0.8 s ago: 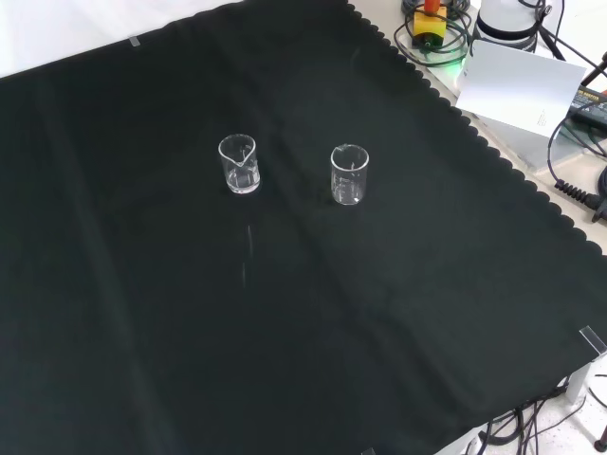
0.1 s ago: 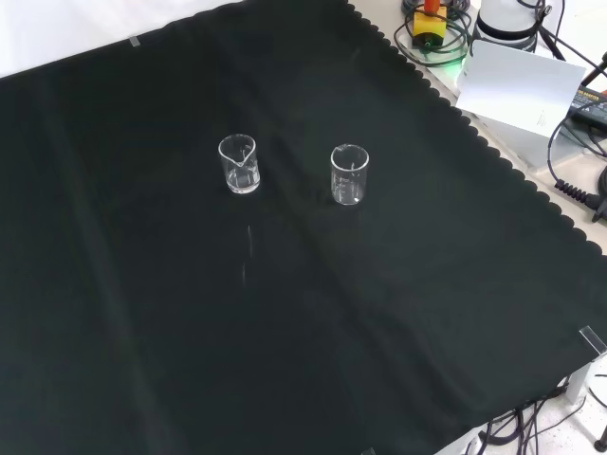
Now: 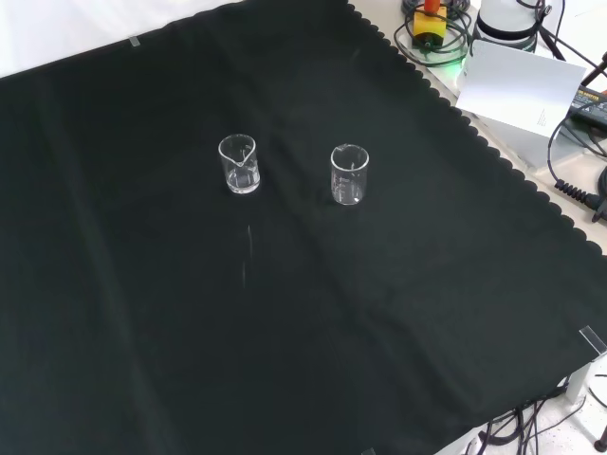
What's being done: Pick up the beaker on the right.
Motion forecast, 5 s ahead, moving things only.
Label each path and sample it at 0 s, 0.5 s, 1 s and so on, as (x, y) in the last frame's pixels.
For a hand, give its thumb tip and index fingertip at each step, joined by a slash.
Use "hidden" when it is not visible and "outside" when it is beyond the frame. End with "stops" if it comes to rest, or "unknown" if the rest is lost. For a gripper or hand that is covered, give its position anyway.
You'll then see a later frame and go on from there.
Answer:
white and black robot hand: outside outside outside (258, 55)/(205, 54) (242, 56)/(192, 54) (247, 93)/(196, 97) (252, 122)/(198, 126) (260, 130)/(198, 130) (266, 128)/(200, 129) (267, 132)/(203, 137) (266, 142)/(201, 150)

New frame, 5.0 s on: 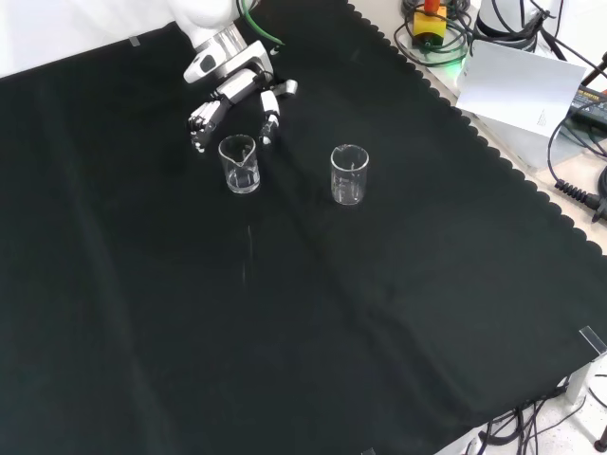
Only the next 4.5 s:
clear glass beaker: (240, 164) (240, 164) (240, 164) (240, 164) (241, 165) (243, 166) (250, 163) (246, 143) (242, 119) (254, 94)
white and black robot hand: (266, 142)/(201, 150) (268, 147)/(199, 157) (269, 155)/(201, 165) (267, 158)/(203, 170) (266, 162)/(206, 175) (267, 166)/(212, 179) (274, 166)/(229, 175) (271, 149)/(224, 154) (269, 128)/(219, 129) (283, 102)/(230, 105)

